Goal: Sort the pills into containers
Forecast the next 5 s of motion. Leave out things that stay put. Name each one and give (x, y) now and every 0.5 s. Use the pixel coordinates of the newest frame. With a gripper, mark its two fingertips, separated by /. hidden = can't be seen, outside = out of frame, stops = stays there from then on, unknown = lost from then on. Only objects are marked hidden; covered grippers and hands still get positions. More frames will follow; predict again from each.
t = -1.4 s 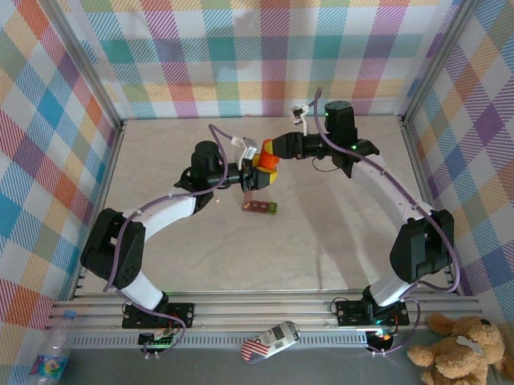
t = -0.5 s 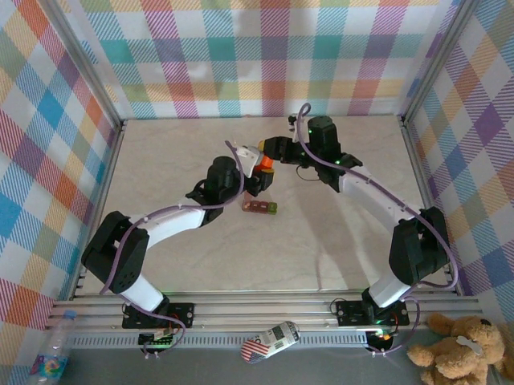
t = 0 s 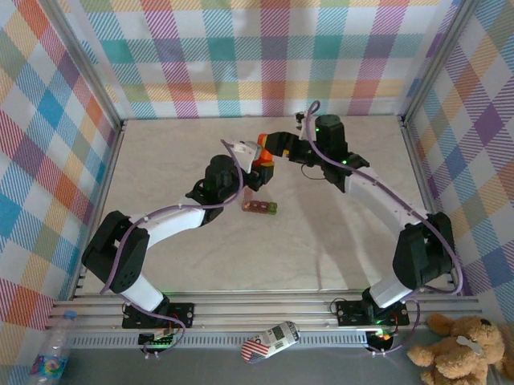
robot's left gripper: (260, 156)/(271, 162) (262, 158)/(270, 166) (265, 162)/(272, 170) (264, 163)/(271, 170) (256, 165)/(268, 170) (252, 158)/(263, 164) (264, 163)/(271, 171) (264, 165)/(271, 173) (251, 166)/(263, 171) (254, 159)/(265, 165) (267, 159)/(273, 167)
robot's right gripper: (265, 141)/(278, 145) (267, 140)/(278, 139) (265, 147)/(273, 146) (264, 147)/(270, 147) (258, 148)/(265, 150) (274, 142)/(287, 147) (265, 149)/(274, 149) (264, 151)/(270, 150) (255, 156)/(262, 157) (276, 148)/(288, 152) (266, 140)/(275, 138)

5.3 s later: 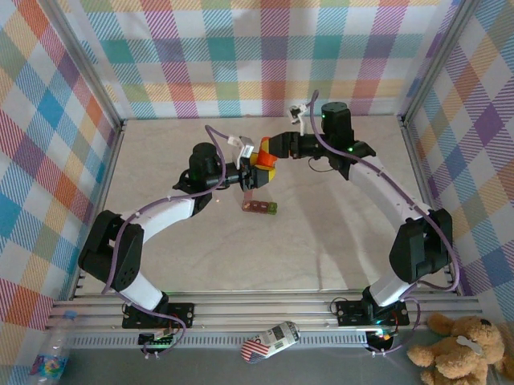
robot's left gripper: (269, 162)/(275, 170) (268, 164)/(274, 171) (262, 163)/(274, 170) (259, 156)/(269, 163) (270, 167)/(276, 175) (271, 170)/(276, 178) (270, 170)/(276, 178) (270, 170)/(276, 178) (269, 169)/(276, 176) (261, 164)/(273, 170) (257, 149)/(266, 157)
robot's right gripper: (262, 147)/(269, 146) (261, 146)/(267, 145) (260, 146)/(270, 148) (278, 140)/(290, 143) (263, 142)/(271, 140) (263, 145)/(271, 143) (266, 149)/(276, 149) (265, 150)/(272, 150) (264, 148)/(272, 149) (259, 142)/(269, 145) (293, 116)/(306, 121)

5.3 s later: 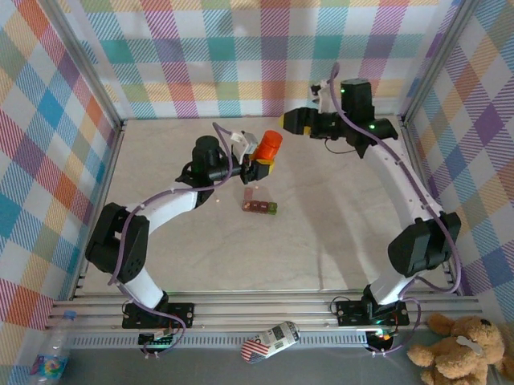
orange pill bottle: (266, 151) (267, 154) (268, 156) (268, 152) (267, 148) (266, 145) (267, 144) (265, 144) (263, 149) (262, 141) (262, 144)
robot's left gripper: (267, 152)/(273, 162) (270, 155)/(276, 166) (268, 159)/(275, 168) (263, 157)/(274, 164) (257, 145)/(265, 151) (269, 147)/(273, 155) (271, 150)/(275, 158) (270, 150)/(275, 157) (262, 154)/(274, 160) (261, 145)/(272, 152) (267, 151)/(272, 160)
robot's right gripper: (279, 123)/(291, 125) (267, 139)/(277, 141) (268, 142)/(276, 144) (263, 137)/(274, 143) (278, 128)/(290, 131) (267, 137)/(274, 136) (265, 132)/(270, 132) (263, 131)/(269, 130) (260, 136)/(268, 137) (264, 135)/(276, 137) (263, 131)/(270, 129)

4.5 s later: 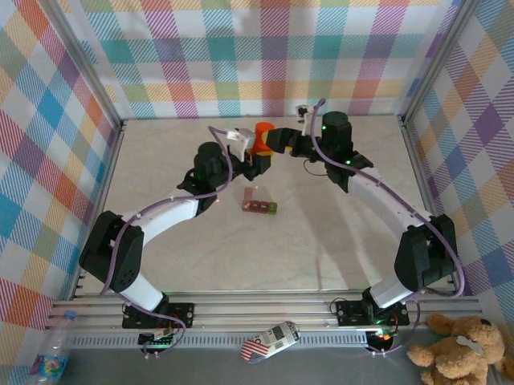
orange pill bottle: (262, 141) (262, 144) (263, 148) (263, 151) (264, 150) (265, 150) (267, 152) (270, 156) (297, 180) (314, 194) (315, 194)
robot's left gripper: (261, 144)/(271, 152) (267, 152)/(272, 160) (268, 154)/(273, 163) (265, 157)/(274, 164) (263, 153)/(274, 161) (268, 153)/(275, 162) (270, 155)/(276, 163) (263, 153)/(279, 168) (237, 157)/(260, 169) (227, 159)/(253, 167) (215, 162)/(242, 164)
robot's right gripper: (264, 135)/(277, 137) (263, 131)/(270, 130) (260, 136)/(263, 135) (258, 137)/(266, 137) (258, 134)/(271, 138) (263, 134)/(273, 134) (261, 138)/(267, 137) (267, 141)/(275, 142) (295, 162)/(306, 163) (311, 175)/(323, 177) (305, 173)/(325, 176)

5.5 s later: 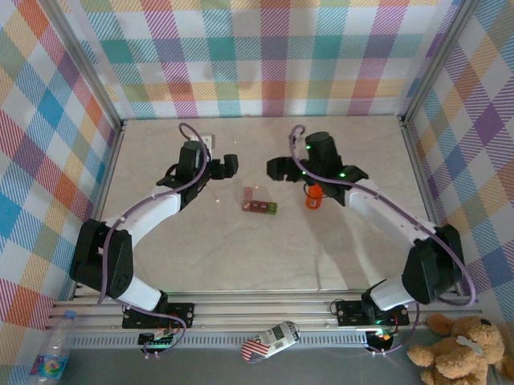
robot's left gripper: (205, 159)/(231, 158) (207, 165)/(232, 165) (215, 172)/(238, 172) (227, 174)/(245, 176) (230, 178)/(246, 181) (236, 185)/(247, 186) (240, 188)/(248, 189) (244, 196)/(250, 196) (246, 209)/(250, 209) (246, 208)/(250, 208) (247, 195)/(252, 196)
robot's right gripper: (268, 166)/(286, 165) (264, 204)/(281, 202) (264, 206)/(281, 204) (265, 208)/(281, 206) (265, 208)/(281, 206) (265, 208)/(281, 206) (265, 208)/(281, 206) (264, 208)/(281, 206) (264, 207)/(280, 205) stops

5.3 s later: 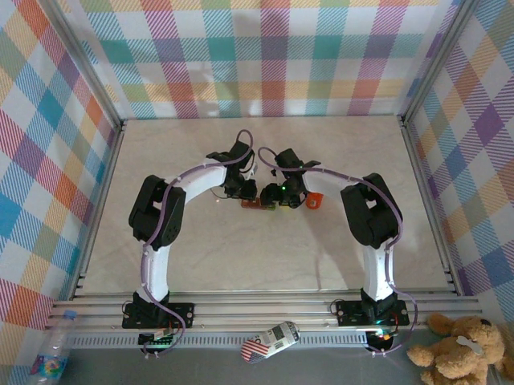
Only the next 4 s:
robot's left gripper: (247, 198)/(252, 199) (247, 198)/(253, 198) (245, 193)/(252, 194) (246, 202)/(253, 202) (247, 203)/(253, 203) (233, 174)/(259, 176) (159, 162)/(191, 160) (156, 191)/(185, 191) (165, 195)/(192, 194)
robot's right gripper: (265, 203)/(281, 204) (265, 203)/(281, 204) (265, 201)/(281, 202) (265, 201)/(281, 202) (265, 201)/(281, 202) (269, 169)/(287, 172) (335, 143)/(361, 154) (354, 183)/(381, 192) (343, 190)/(369, 192)

